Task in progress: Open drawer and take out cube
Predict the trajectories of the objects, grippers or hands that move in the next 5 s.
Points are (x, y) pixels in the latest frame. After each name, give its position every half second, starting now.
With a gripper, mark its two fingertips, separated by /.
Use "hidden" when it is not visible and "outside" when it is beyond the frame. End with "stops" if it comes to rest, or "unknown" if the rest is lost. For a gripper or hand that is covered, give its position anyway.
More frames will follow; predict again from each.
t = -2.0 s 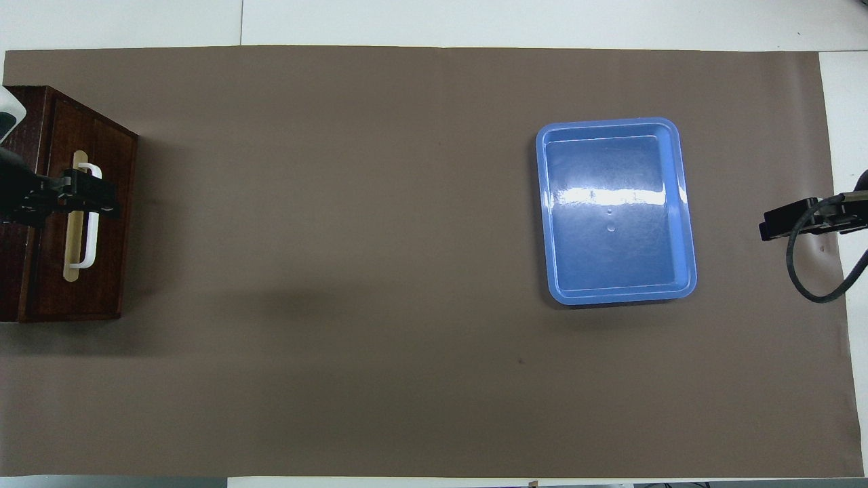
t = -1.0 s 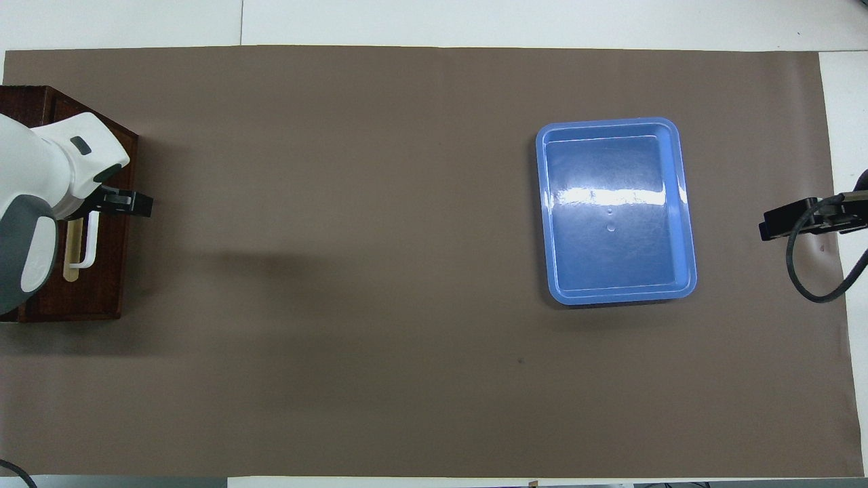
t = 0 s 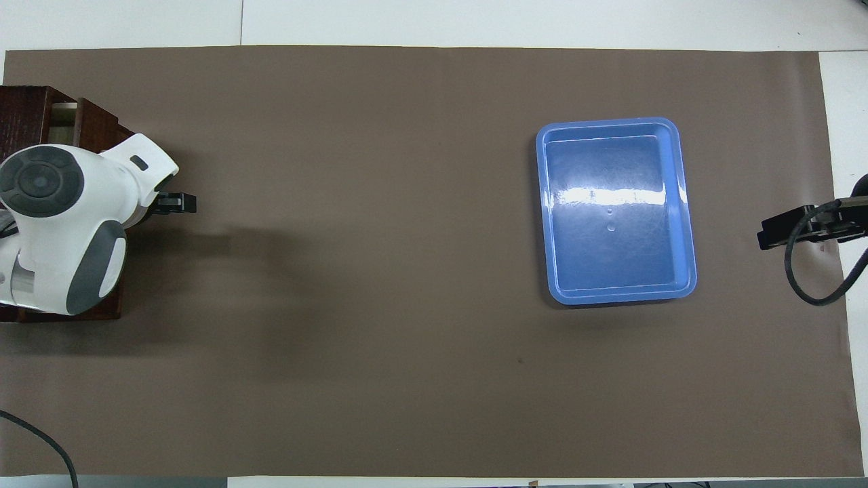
wooden drawer with white handle: (88, 207) (99, 207) (107, 206) stops
yellow cube: hidden hidden hidden (123, 229) (123, 229) (123, 229) (116, 216) (149, 193) (283, 210) (339, 230) (347, 233)
robot's left gripper: (175, 205)/(117, 204) (247, 204)/(191, 204) (236, 194)/(177, 200) (97, 165)/(40, 204) (90, 184)/(79, 241) (108, 204)/(112, 258) (97, 206)/(100, 239) (121, 173)/(125, 210) (294, 214)/(300, 249) (324, 223)/(335, 256) (324, 222)/(335, 255)
robot's right gripper: (837, 234)/(765, 240) (837, 234)/(765, 240) (837, 234)/(765, 241) (837, 234)/(765, 241) (837, 235)/(764, 241) (837, 237)/(764, 240) (834, 238)/(761, 241) (825, 248)/(751, 233) (728, 277)/(666, 236) (602, 281)/(570, 221) (489, 266)/(476, 206)

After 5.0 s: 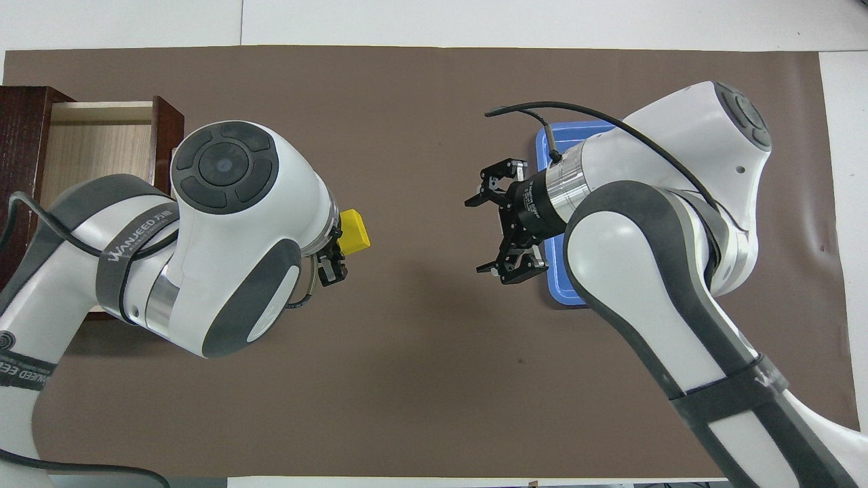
wooden drawer with white handle: (107, 206) (107, 206) (107, 206) (107, 206) (107, 206) (107, 206) (107, 206) (107, 206) (102, 209) (85, 209) (80, 209)
yellow cube: (347, 233) (357, 234) (367, 237) (369, 237) (369, 237) (370, 236) (370, 235) (372, 229) (472, 168) (554, 168) (599, 187)
robot's left gripper: (324, 222)/(335, 255) (333, 224)/(345, 256) (345, 226)/(355, 259) (346, 225)/(357, 258) (346, 225)/(357, 258) (347, 225)/(359, 258) (346, 224)/(358, 259) (263, 192)/(271, 248) (172, 177)/(163, 231) (85, 178)/(69, 232) (79, 180)/(58, 235)
robot's right gripper: (483, 266)/(471, 206) (433, 278)/(415, 222) (408, 257)/(387, 202) (392, 260)/(370, 206) (387, 265)/(364, 210) (380, 254)/(367, 221) (380, 253)/(367, 221) (383, 248)/(370, 215) (478, 187)/(470, 154) (559, 178)/(553, 147) (604, 203)/(598, 175)

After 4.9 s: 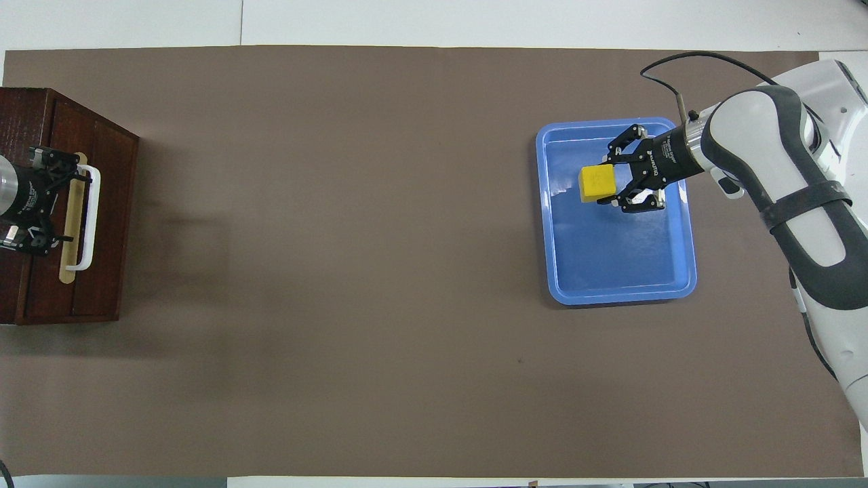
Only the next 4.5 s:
yellow cube: (598, 182) (604, 208) (608, 219) stops
robot's left gripper: (81, 180)/(64, 234) (95, 208)/(44, 261) (106, 222)/(36, 250) (94, 227)/(21, 242) (86, 228)/(10, 238) (111, 230)/(36, 234) stops
robot's right gripper: (598, 200)/(592, 173) (605, 224)/(599, 198) (608, 236)/(600, 207) (616, 243)/(603, 199) (623, 216)/(611, 166) (660, 221)/(644, 160) (726, 224)/(673, 178) (806, 197)/(732, 201) (823, 200)/(750, 208) (821, 202)/(748, 209)

